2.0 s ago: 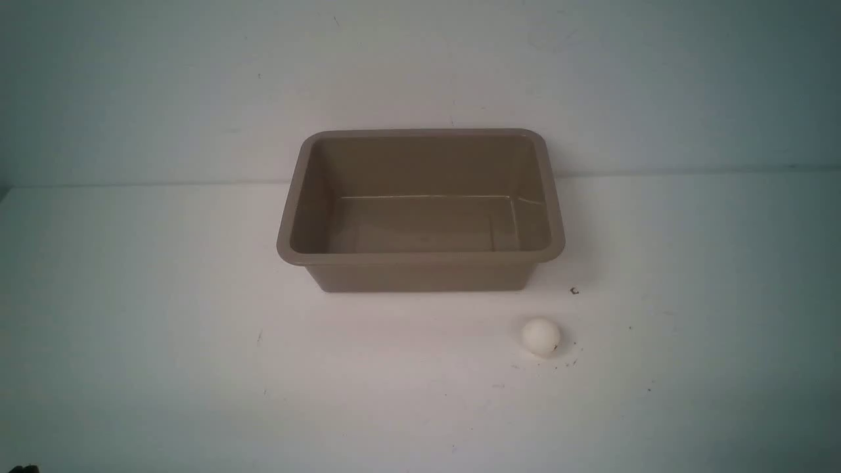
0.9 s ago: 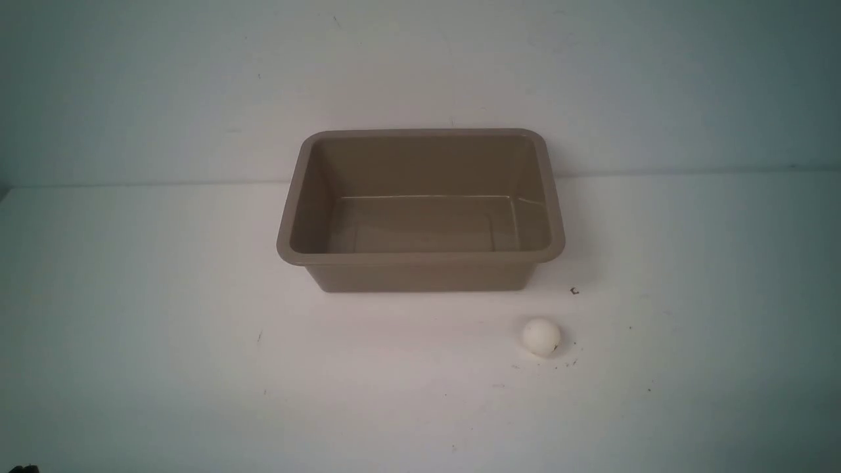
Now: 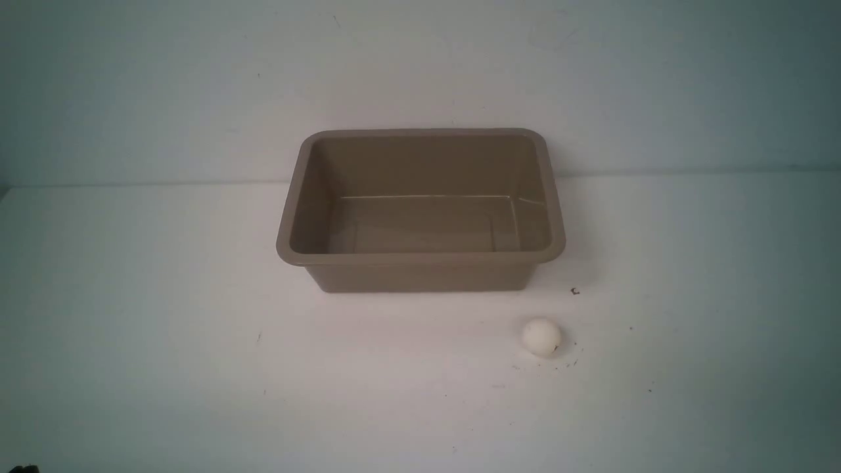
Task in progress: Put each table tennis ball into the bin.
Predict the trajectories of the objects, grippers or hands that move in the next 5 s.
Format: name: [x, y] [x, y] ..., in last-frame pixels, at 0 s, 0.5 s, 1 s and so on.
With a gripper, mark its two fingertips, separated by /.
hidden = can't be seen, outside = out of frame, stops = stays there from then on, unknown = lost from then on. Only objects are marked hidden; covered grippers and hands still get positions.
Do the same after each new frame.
robot's right gripper: outside outside [658, 313]/[658, 313] [578, 282]/[582, 279] [538, 322]/[563, 300] [533, 332]/[576, 299] [514, 354]/[554, 322] [516, 351]/[543, 329] [434, 265]/[462, 234] [458, 192]/[484, 171] [452, 211]/[487, 180]

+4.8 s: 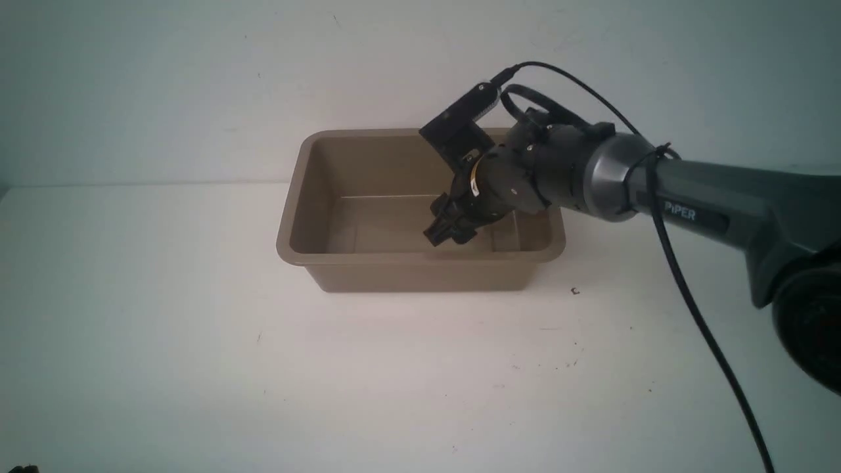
white table tennis ball: hidden hidden [463, 211] [450, 213] [437, 220] [431, 225] stops
robot's right gripper: [449, 218]/[479, 193] [515, 71]/[530, 60] [770, 5]/[770, 5] outside outside outside outside outside outside stops

